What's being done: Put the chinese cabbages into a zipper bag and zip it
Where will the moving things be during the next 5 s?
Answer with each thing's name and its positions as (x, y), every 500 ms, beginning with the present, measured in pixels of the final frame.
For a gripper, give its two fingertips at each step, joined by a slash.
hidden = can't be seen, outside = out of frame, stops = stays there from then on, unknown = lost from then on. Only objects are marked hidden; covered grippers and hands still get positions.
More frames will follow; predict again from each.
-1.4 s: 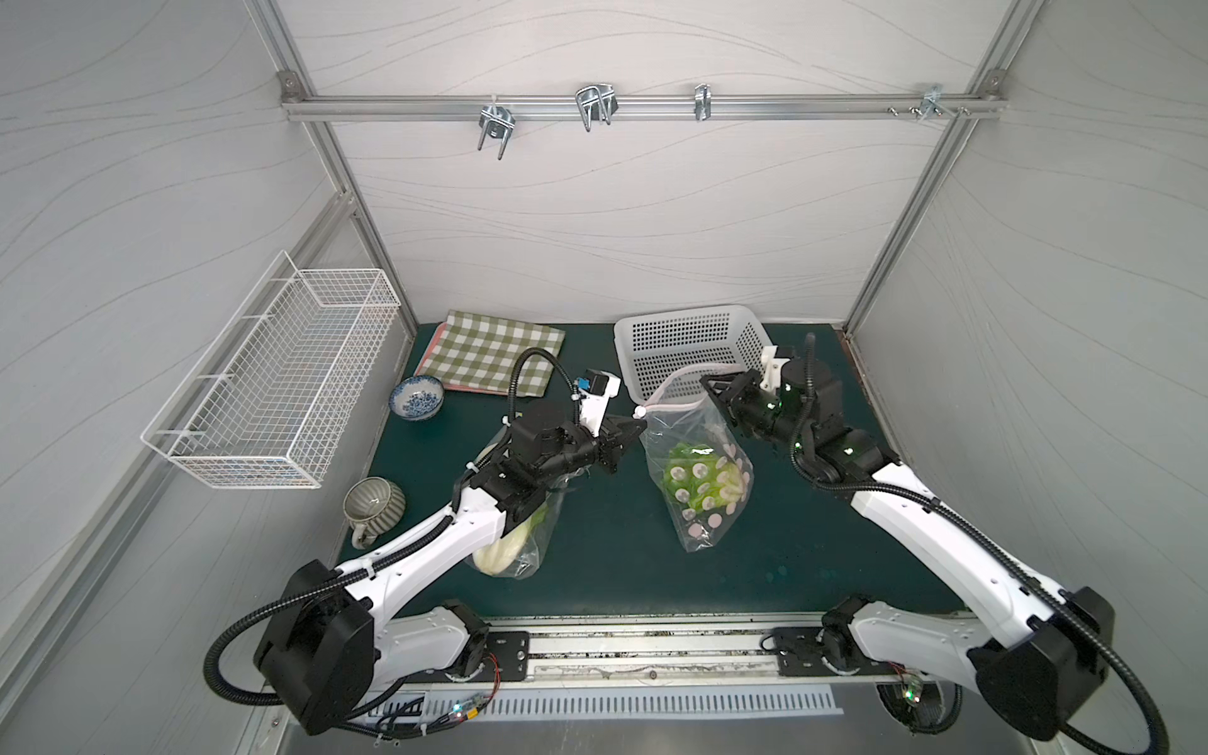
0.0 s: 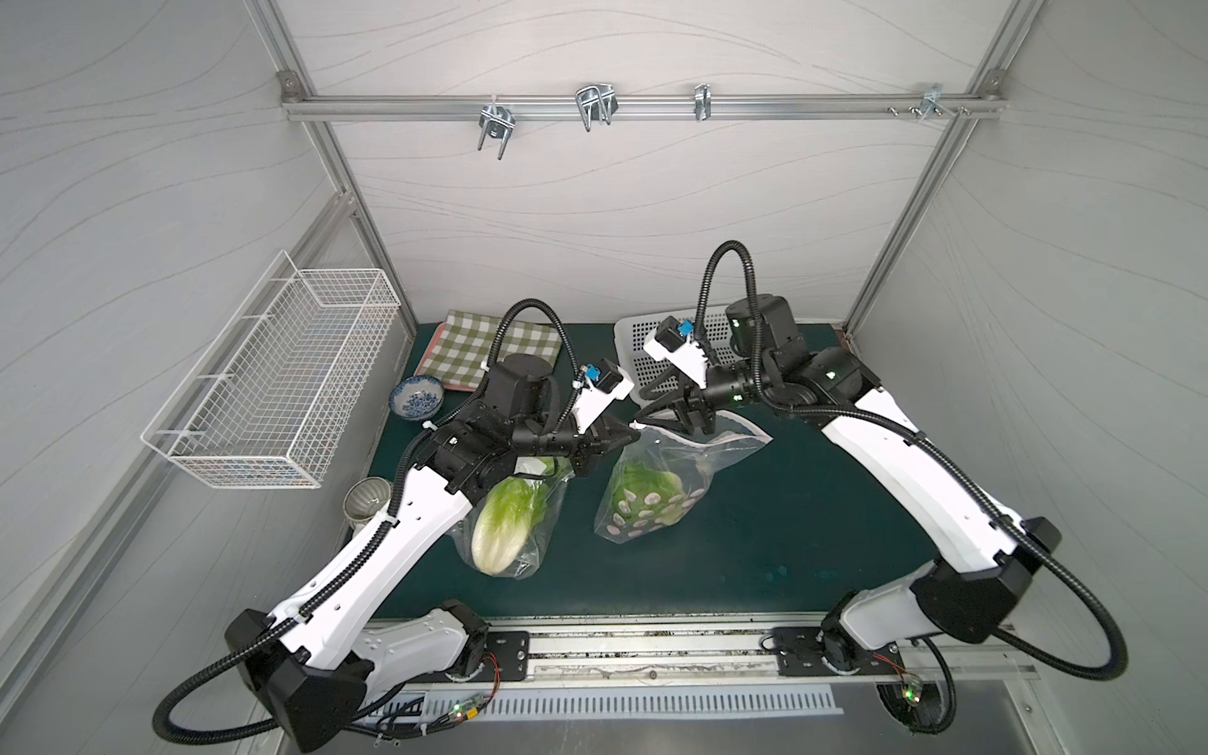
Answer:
polka-dot zipper bag with cabbage: (666, 476) (666, 474) (664, 474) (650, 466) (637, 457) (626, 454) (616, 456) (613, 461) (627, 472) (636, 478) (636, 478)
robot's left gripper: (638, 433)/(638, 434) (634, 429)/(634, 429) (632, 426)/(632, 426) (619, 411)/(620, 411) (577, 396)/(577, 396) (561, 391)/(561, 391) (559, 405)/(559, 405) (550, 419)/(551, 419) (541, 435)/(556, 433) (537, 414)/(562, 415) (451, 431)/(489, 423)
robot's right gripper: (637, 418)/(641, 396) (635, 429)/(635, 420) (632, 421)/(633, 419) (640, 415)/(641, 411) (695, 417)/(697, 415) (709, 415)/(726, 403) (667, 467)/(689, 462) (645, 475)/(645, 475) (669, 493)/(678, 500) (712, 441)/(741, 436) (798, 425)/(835, 429)

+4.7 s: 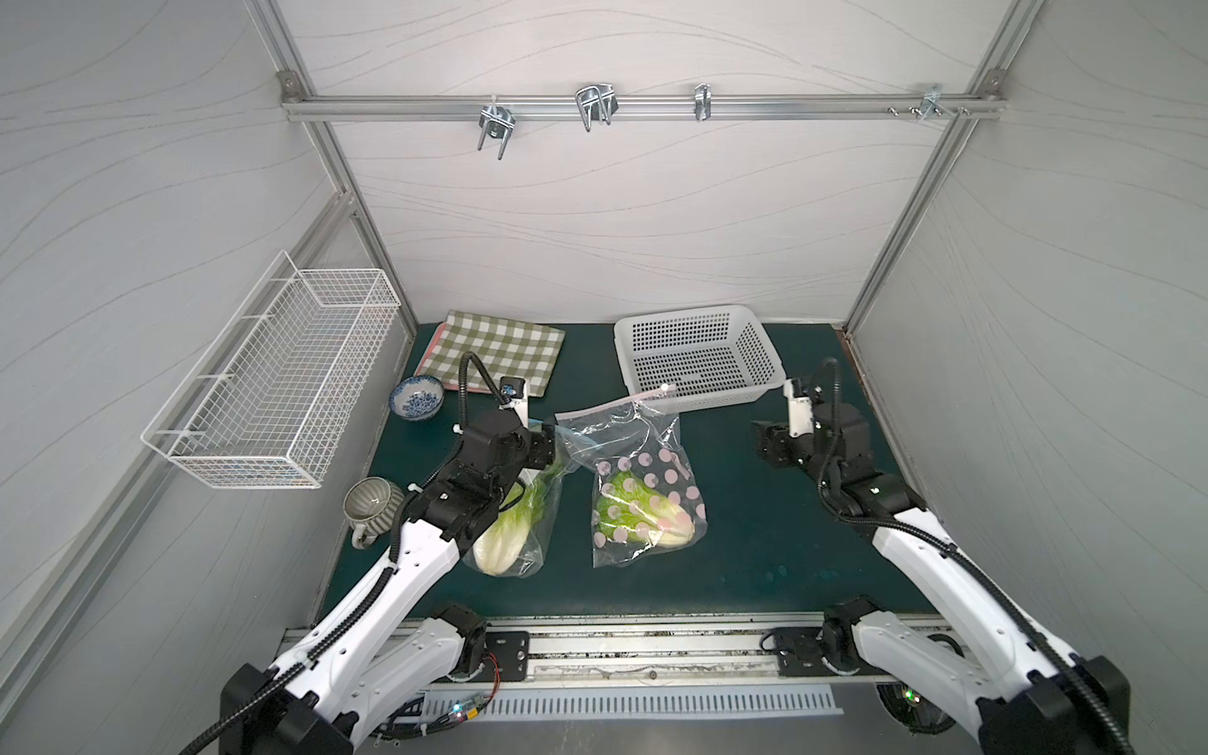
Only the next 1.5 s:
robot's left gripper: (513, 415)/(551, 420) (446, 449)/(482, 439) (443, 430)/(488, 417) (447, 431)/(491, 419)
robot's right gripper: (755, 424)/(790, 420) (790, 427)/(825, 431) (761, 435)/(803, 433) (765, 427)/(808, 428)

